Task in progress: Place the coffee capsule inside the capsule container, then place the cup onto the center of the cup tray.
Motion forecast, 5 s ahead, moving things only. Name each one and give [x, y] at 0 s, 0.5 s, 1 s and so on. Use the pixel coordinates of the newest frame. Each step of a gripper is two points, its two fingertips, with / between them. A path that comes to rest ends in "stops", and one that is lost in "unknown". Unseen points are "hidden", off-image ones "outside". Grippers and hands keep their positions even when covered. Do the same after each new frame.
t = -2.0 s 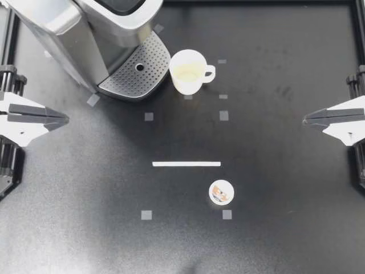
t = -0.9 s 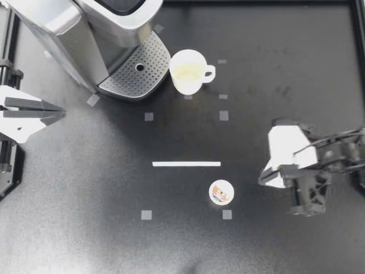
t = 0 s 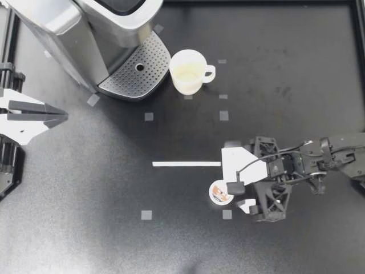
white coffee capsule: [221, 192] [221, 192] [221, 192] [221, 192] [223, 189] [229, 174] [235, 158] [240, 154] [243, 151] stops
robot's left gripper: [69, 112]/[69, 116] [69, 112]/[69, 116] [70, 113]/[69, 117] [70, 113]/[69, 117] [89, 115]/[89, 119] [121, 85]/[122, 89] [145, 49]/[146, 53] [149, 44]/[149, 47] [138, 30]/[139, 33] [139, 16]/[140, 19] outside
robot's right gripper: [238, 211]/[234, 168] [229, 212]/[225, 169] [224, 216]/[219, 173] [220, 213]/[216, 177] [217, 207]/[214, 179] [228, 185]/[230, 158] [235, 171]/[238, 145] [246, 164]/[249, 138] stops

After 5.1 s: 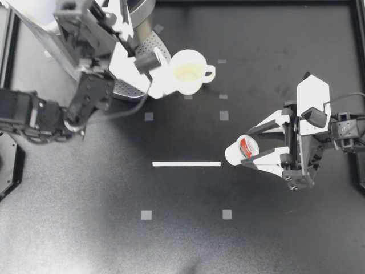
white coffee capsule: [242, 150] [241, 150] [240, 149] [219, 91] [198, 49] [175, 31] [153, 13] [145, 11] [141, 11] [138, 10] [136, 9]
silver coffee machine lid: [116, 5] [113, 3] [100, 1] [100, 1] [100, 1] [100, 1] [100, 1] [100, 1] [100, 1] [101, 2] [103, 3]
robot's right gripper: [245, 162]/[247, 136] [244, 162]/[246, 136] [243, 161]/[245, 135] [226, 123]/[229, 92] [197, 47]/[207, 11] [157, 30]/outside [148, 25]/outside [137, 34]/outside [160, 32]/outside [203, 50]/[215, 10] [225, 49]/[237, 8]

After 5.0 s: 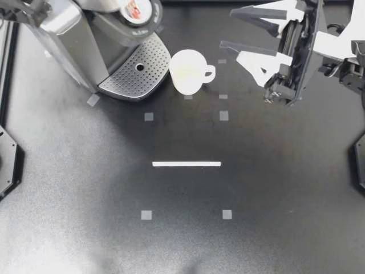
white cup: [189, 72] [189, 72] [189, 72] [189, 72] [189, 72] [189, 72] [189, 72] [189, 72] [189, 71] [185, 68] [178, 63]
silver coffee machine lid: [103, 3] [115, 6] [119, 8] stops
robot's left gripper: outside outside [128, 12]/[130, 15] outside [77, 1]/[80, 5] outside/[57, 3] outside/[43, 1] outside outside outside outside
robot's right gripper: [225, 49]/[237, 8] [230, 51]/[242, 10] [239, 53]/[251, 11] [239, 49]/[251, 11] [235, 40]/[246, 4] [223, 60]/[226, 30] [212, 75]/[213, 48] [210, 79]/[211, 54] [208, 75]/[209, 62] [206, 70]/[206, 66] [200, 66]/[200, 61]

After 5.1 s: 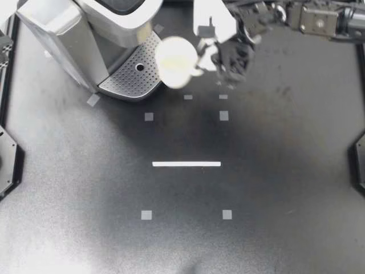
white cup: [177, 62] [158, 54] [149, 58] [145, 57] [143, 56] stops
robot's left gripper: outside outside outside outside outside/[38, 2] outside outside outside outside outside outside
robot's right gripper: [195, 60]/[195, 55] [173, 57]/[173, 52] [168, 58]/[168, 54] [164, 57]/[164, 53] [162, 66]/[163, 45] [169, 69]/[170, 43] [192, 68]/[195, 40] [206, 86]/[208, 65] [225, 77]/[227, 60] [224, 82]/[226, 64] [224, 79]/[227, 61]

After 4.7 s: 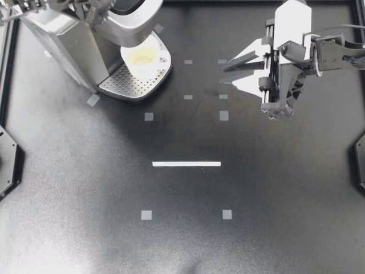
robot's left gripper: outside outside outside outside outside outside outside outside [147, 25]/[148, 29] [143, 77]/[144, 81] [136, 91]/[136, 95]
robot's right gripper: [224, 81]/[227, 63] [224, 78]/[227, 60] [224, 78]/[227, 60] [225, 77]/[227, 59] [224, 73]/[227, 55] [225, 75]/[228, 58] [226, 76]/[229, 58] [228, 76]/[231, 58] [225, 80]/[228, 62] [230, 90]/[235, 70] [230, 97]/[235, 77]

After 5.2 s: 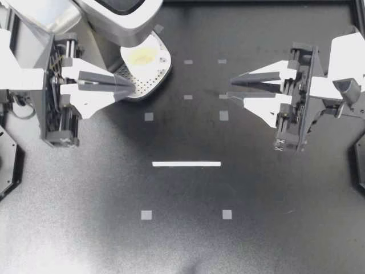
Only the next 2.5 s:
robot's right gripper: [231, 96]/[236, 77] [232, 96]/[237, 76] [234, 97]/[238, 78] [235, 94]/[240, 75] [236, 93]/[241, 74] [251, 87]/[256, 68]

